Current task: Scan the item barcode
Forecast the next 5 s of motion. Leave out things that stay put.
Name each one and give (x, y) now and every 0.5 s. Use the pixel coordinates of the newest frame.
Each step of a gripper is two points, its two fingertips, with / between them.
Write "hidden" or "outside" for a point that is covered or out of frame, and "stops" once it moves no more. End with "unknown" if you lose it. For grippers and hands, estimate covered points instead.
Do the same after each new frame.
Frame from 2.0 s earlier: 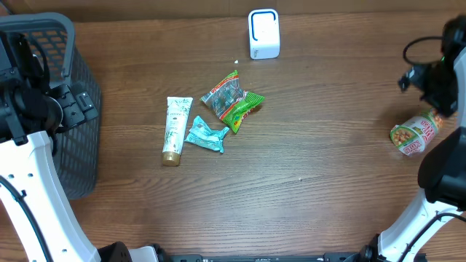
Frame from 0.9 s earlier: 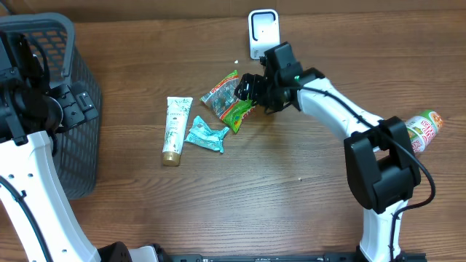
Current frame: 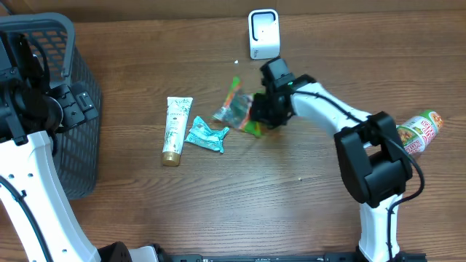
green candy bag: (242, 109) (250, 111) (249, 115) (246, 118) (239, 120) (258, 115) (269, 86) (279, 55) (285, 25) (297, 7) (285, 15)
robot's right gripper: (252, 118)/(259, 120) (248, 96)/(276, 84) (247, 112)/(265, 91) (240, 120)/(261, 110) (242, 118)/(248, 117) (266, 111)/(266, 111) (275, 83)/(275, 83) (292, 67)/(292, 67) (293, 33)/(293, 33) outside (286, 9)/(286, 9)

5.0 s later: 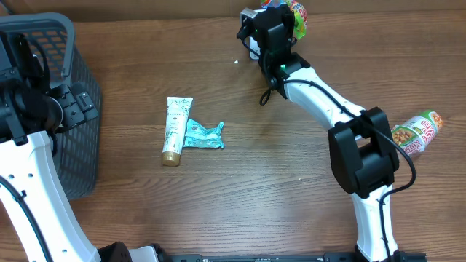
green candy bag: (285, 15) (285, 20) (279, 27) (273, 34) (273, 43) (311, 56) (377, 58) (385, 76) (393, 94) (400, 108) (400, 108)
green noodle cup: (417, 132) (417, 132) (417, 132) (417, 132) (417, 132) (417, 132) (417, 133) (419, 135) (422, 137) stops
robot's right gripper: (286, 9)/(286, 9) (286, 15)/(286, 15) (287, 18)/(287, 18) (286, 20)/(286, 20) (263, 54)/(263, 54) (319, 50)/(319, 50) (394, 59)/(394, 59) (395, 85)/(411, 100) (301, 64)/(325, 77) (221, 109)/(247, 109) (210, 134)/(233, 134)

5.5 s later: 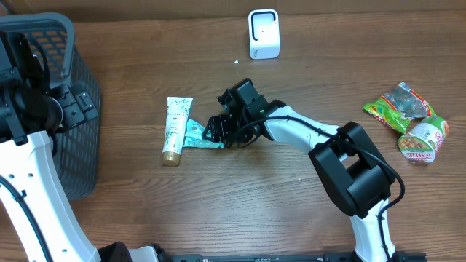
small teal packet: (203, 135) (201, 138) (234, 114) (266, 94) (273, 77) (282, 8) hidden (271, 4) (273, 7) (274, 10) (274, 14)
robot's right gripper: (204, 137)/(222, 137) (210, 138)/(212, 139) (243, 114)/(244, 114) (277, 95)/(279, 95) (282, 81)/(284, 81) (291, 8)/(293, 7) outside (276, 7)/(276, 6) (279, 6)/(279, 5) (280, 8)/(280, 7) (277, 14)/(278, 13)

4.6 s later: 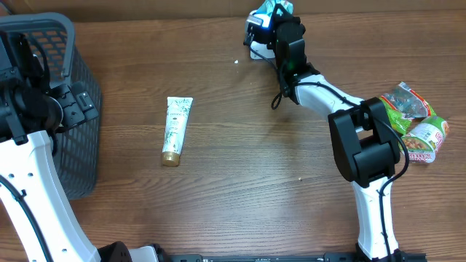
small teal packet: (275, 11) (274, 15) (269, 23) (330, 37) (378, 50) (378, 62) (378, 73) (379, 79) stops
robot's right gripper: (279, 10)/(279, 9) (277, 14)/(277, 13) (273, 21)/(274, 20) (316, 28)/(318, 28) (402, 63)/(403, 64) (390, 90)/(394, 92) (378, 85)/(401, 98) (301, 55)/(322, 67) (187, 106)/(212, 103) (163, 129)/(191, 118) (168, 139)/(197, 125)

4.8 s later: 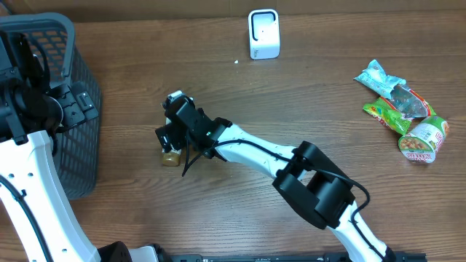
white tube with gold cap: (175, 130) (186, 131) (191, 131) (199, 137) (211, 140) (215, 141) (212, 146) (212, 146) (214, 146) (219, 146) (238, 128)
robot's right gripper: (160, 134)/(189, 120) (185, 141)/(214, 128) (199, 141)/(210, 130) (209, 144)/(211, 142) (250, 119)/(252, 118) (255, 110)/(270, 104) (208, 146)/(217, 130) (215, 158)/(223, 140) (226, 146)/(231, 136) (231, 148)/(235, 141) (233, 135)/(236, 132)

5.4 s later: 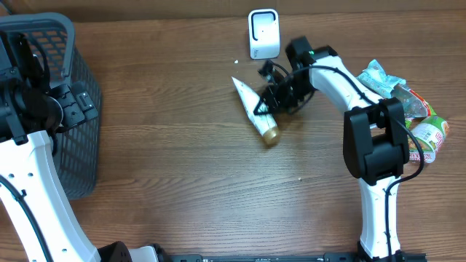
white tube with gold cap: (256, 111) (248, 123) (253, 118) (257, 114) (257, 114) (257, 114) (263, 103) (269, 99) (274, 98) stops
robot's right gripper: (255, 116)/(258, 116) (248, 126)/(254, 129) (265, 114)/(284, 116) (280, 115)/(302, 113) (264, 100)/(267, 99) (251, 118)/(251, 118) (256, 121)/(256, 121) (264, 116)/(264, 116) (279, 96)/(279, 96) (277, 104)/(277, 104) (279, 101)/(279, 101)

